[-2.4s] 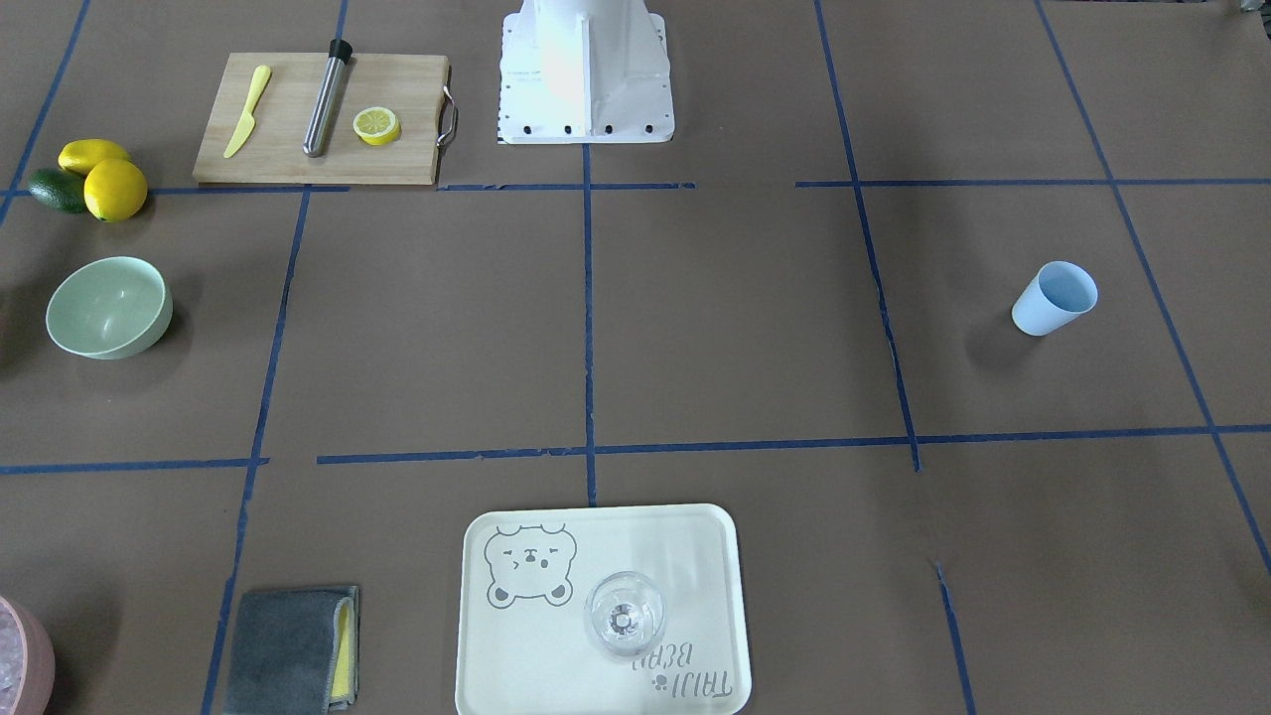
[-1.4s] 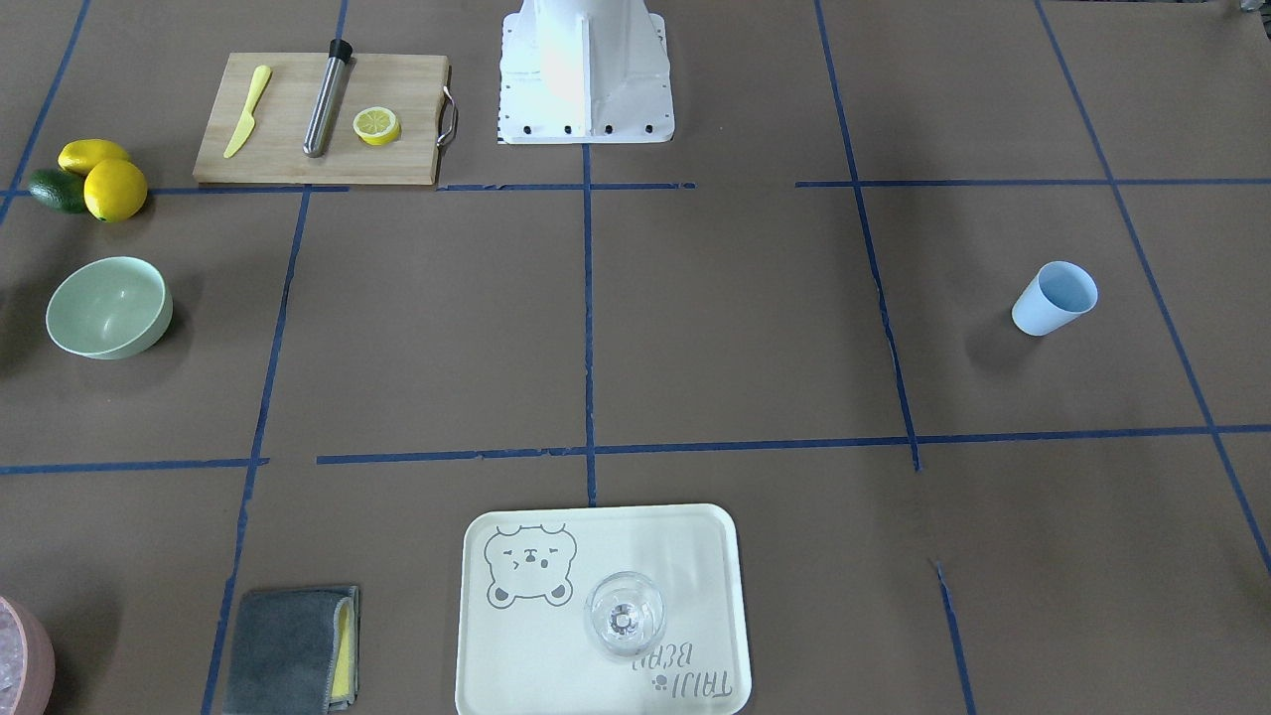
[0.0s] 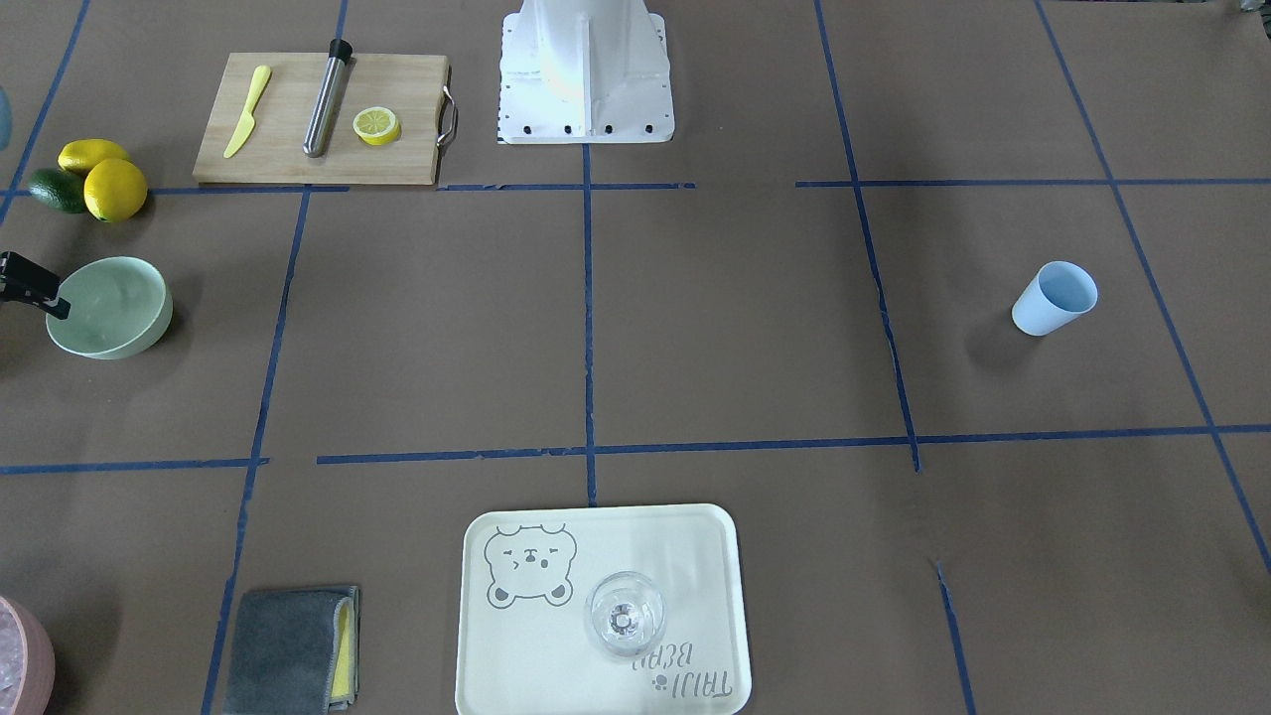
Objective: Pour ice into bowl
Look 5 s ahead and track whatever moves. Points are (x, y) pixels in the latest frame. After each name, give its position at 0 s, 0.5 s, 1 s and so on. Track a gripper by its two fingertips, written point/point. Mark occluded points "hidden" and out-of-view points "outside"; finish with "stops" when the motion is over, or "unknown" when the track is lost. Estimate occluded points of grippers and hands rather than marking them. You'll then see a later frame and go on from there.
green bowl: (109, 308) (122, 306) (134, 305) (158, 304) (295, 299) (526, 279) (639, 276) (657, 286) (675, 297) stops
robot's left gripper: outside outside outside outside outside outside outside outside outside outside outside/(1226, 239)
robot's right gripper: (67, 311)/outside (80, 318)/(17, 324) (87, 322)/(77, 323) (133, 317)/(129, 317) (328, 312)/(324, 312) (532, 279)/(529, 279) (630, 291)/(627, 290) (636, 298)/(632, 298) (665, 294)/(633, 289) (625, 272)/(565, 267) (523, 285)/(466, 276)

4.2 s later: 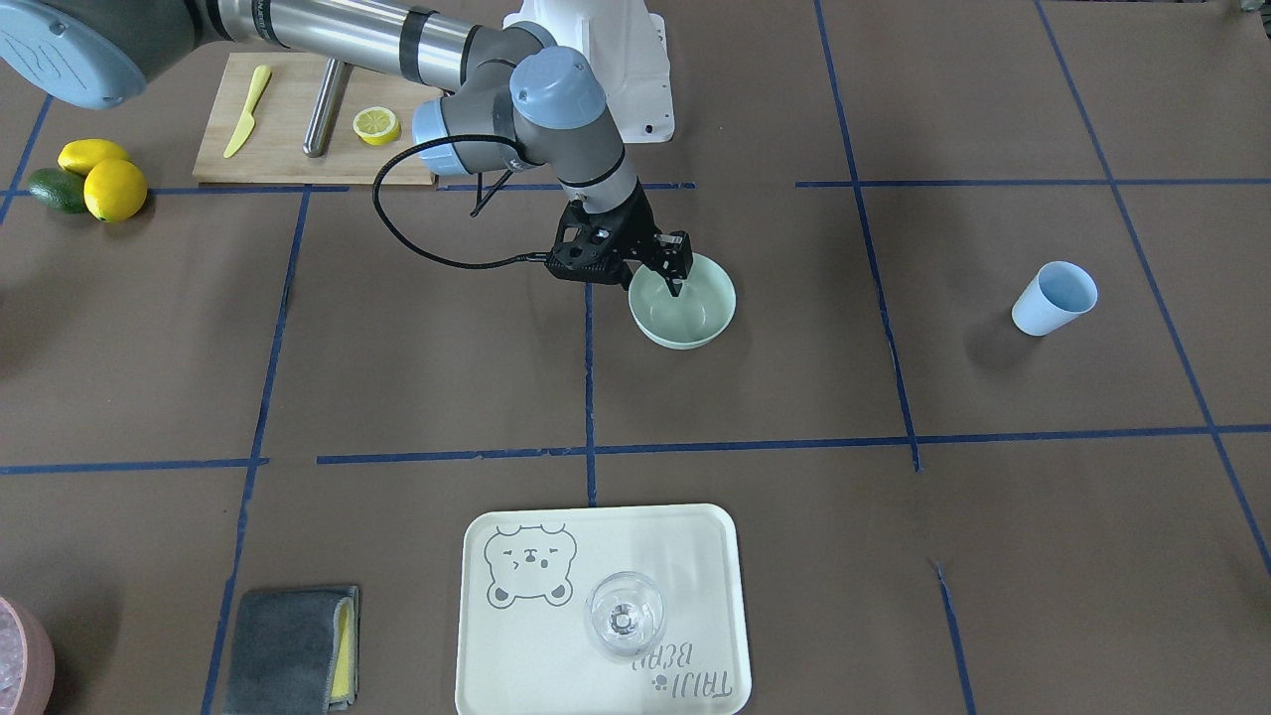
robot's left gripper: outside outside/(1263, 233) outside/(1208, 233) (1168, 272)/(1100, 248) (1159, 252)/(1095, 240) (1141, 244)/(1076, 237) (1083, 238)/(1022, 235) (1074, 249)/(1014, 250) (1063, 262)/(1003, 263) (1064, 273)/(1005, 275) (1077, 291)/(1018, 297)
robot's right gripper: (678, 285)/(629, 280) (579, 274)/(520, 268) (514, 289)/(458, 280) (504, 293)/(448, 282) (507, 289)/(450, 279) (509, 278)/(453, 270) stops

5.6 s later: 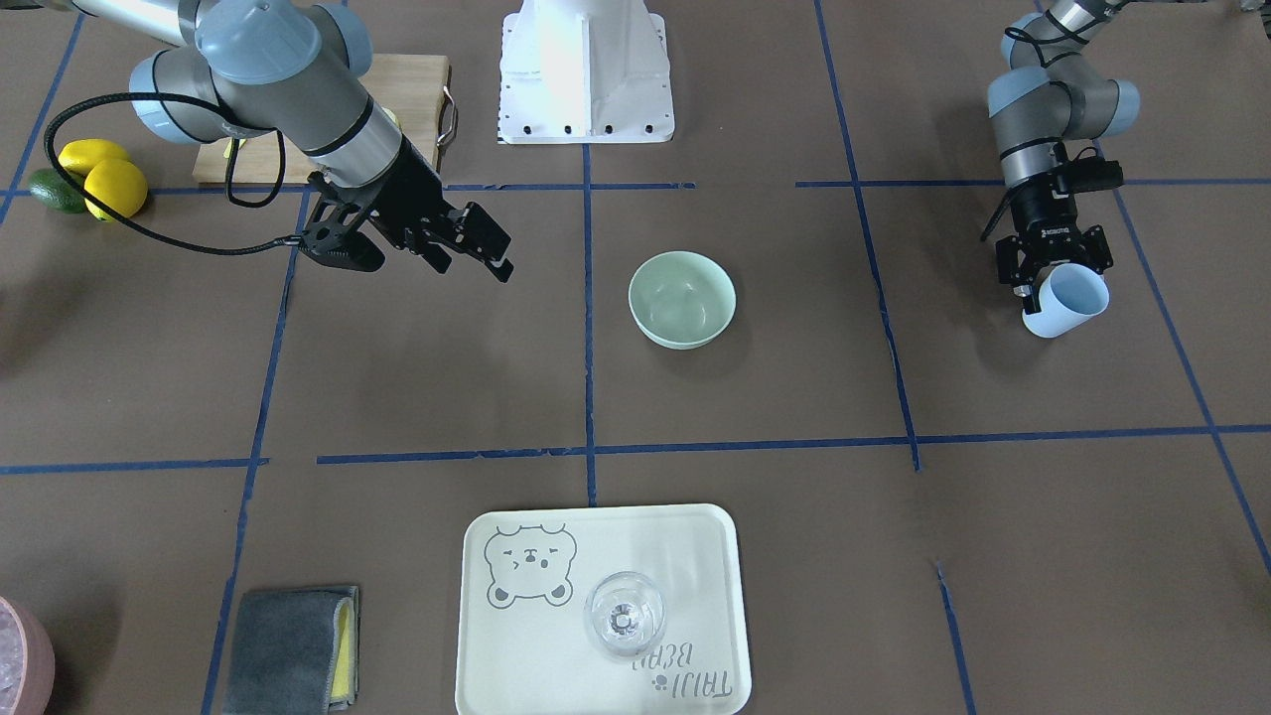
light blue cup: (1066, 300) (1071, 303) (1075, 307) (1072, 306) (1024, 277) (977, 247) (865, 252) (781, 263) (756, 274) (735, 283) (734, 275)
robot's left gripper: (1094, 304)/(1036, 313) (1092, 316)/(1032, 326) (1101, 324)/(1041, 336) (1098, 331)/(1049, 340) (1090, 309)/(1036, 309) (1013, 282)/(952, 280) (881, 284)/(828, 284) (789, 296)/(752, 300) (759, 304)/(750, 310) (735, 310)/(745, 313) (732, 307)/(750, 310)
robot's right gripper: (506, 276)/(450, 268) (505, 275)/(449, 268) (504, 277)/(447, 269) (504, 278)/(447, 269) (504, 278)/(448, 270) (497, 281)/(441, 272) (488, 285)/(432, 274) (481, 291)/(426, 280) (475, 295)/(420, 283) stops

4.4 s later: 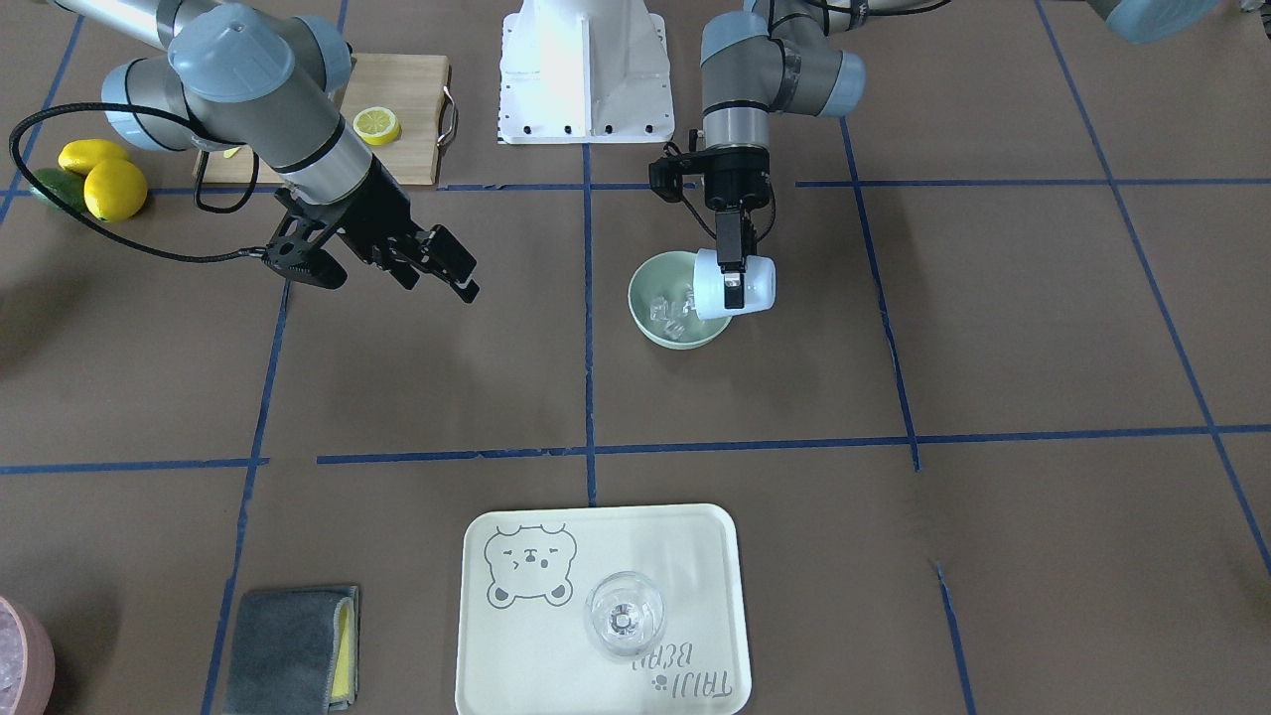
light blue cup: (735, 284) (734, 276) (747, 268) (799, 261) (864, 256) (939, 251) (1012, 249) (1076, 251) (1070, 270) (1065, 289) (1060, 304)
robot's left gripper: (736, 310)/(744, 313) (732, 308)/(750, 311) (736, 292)/(748, 298) (806, 286)/(784, 292) (890, 280)/(838, 287) (961, 277)/(907, 286) (1035, 277)/(986, 279) (1092, 281)/(1044, 280) (1085, 307)/(1037, 308) (1079, 327)/(1032, 329) (1076, 332)/(1029, 334)

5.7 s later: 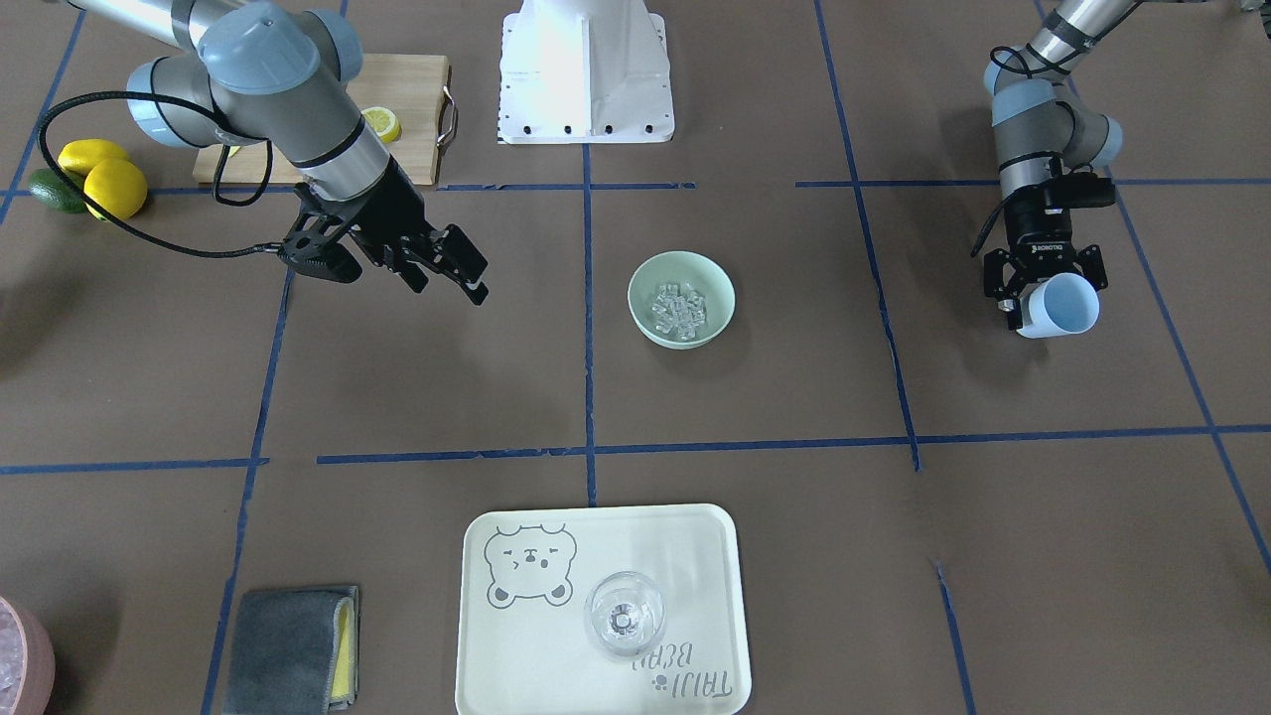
robot's left gripper: (1082, 326)/(1020, 330) (1087, 321)/(1020, 324) (1075, 301)/(1008, 298) (1068, 273)/(1001, 261) (1093, 243)/(1027, 227) (1167, 244)/(1094, 228) (1237, 269)/(1157, 250) outside/(1196, 253) stops
robot's right gripper: (481, 299)/(426, 288) (482, 298)/(427, 287) (484, 297)/(429, 286) (484, 296)/(429, 286) (484, 295)/(428, 285) (486, 293)/(431, 283) (523, 281)/(467, 275) (616, 249)/(557, 247) (674, 274)/(611, 264) (671, 302)/(611, 289) (652, 305)/(601, 293)

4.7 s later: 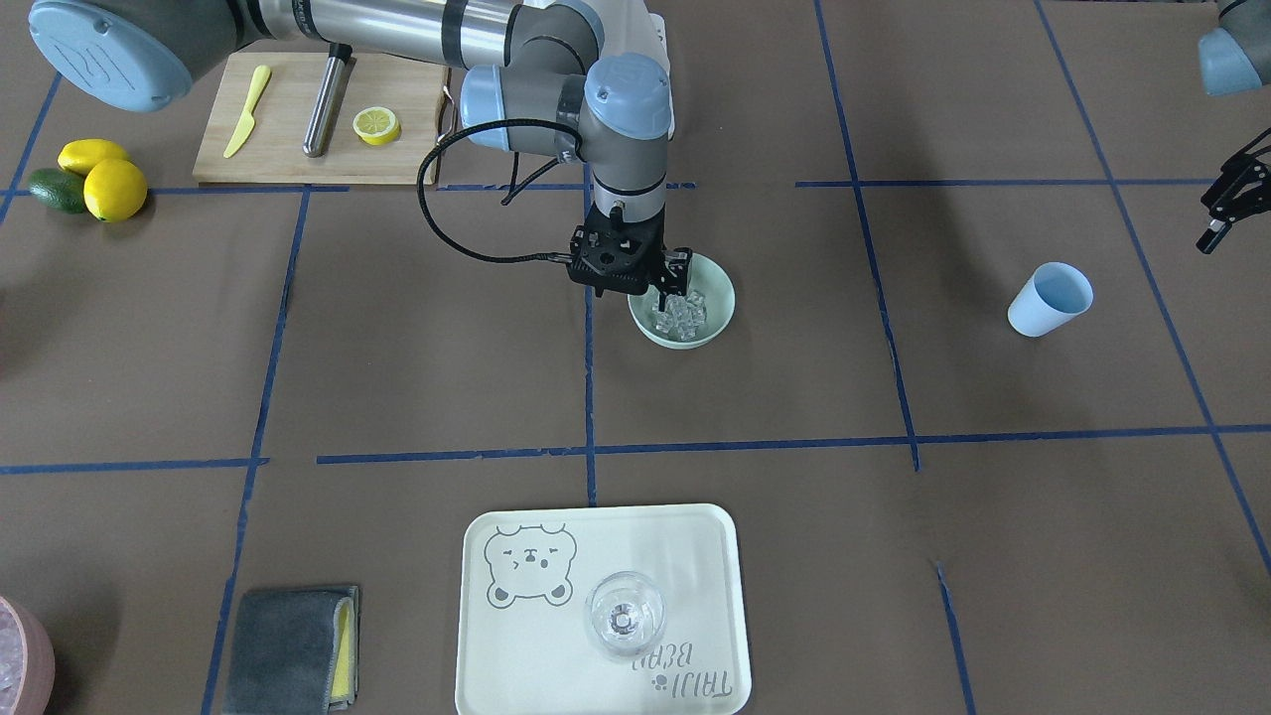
green bowl: (681, 300) (680, 300) (667, 289) (580, 279) (402, 282) (223, 285) (147, 291) (155, 300) (162, 309) (170, 312) (176, 313)
clear ice cubes: (677, 312) (676, 312) (665, 302) (584, 293) (414, 294) (245, 295) (172, 301) (178, 309) (185, 317) (191, 320) (197, 321)
robot's right gripper: (661, 305)/(602, 291) (644, 304)/(609, 296) (636, 296)/(630, 295) (558, 264)/(554, 264) (392, 283)/(389, 282) (170, 297)/(166, 296) (90, 291)/(87, 291) (100, 306)/(97, 306) (128, 316)/(124, 316) (148, 321)/(144, 322) (164, 314)/(148, 315)

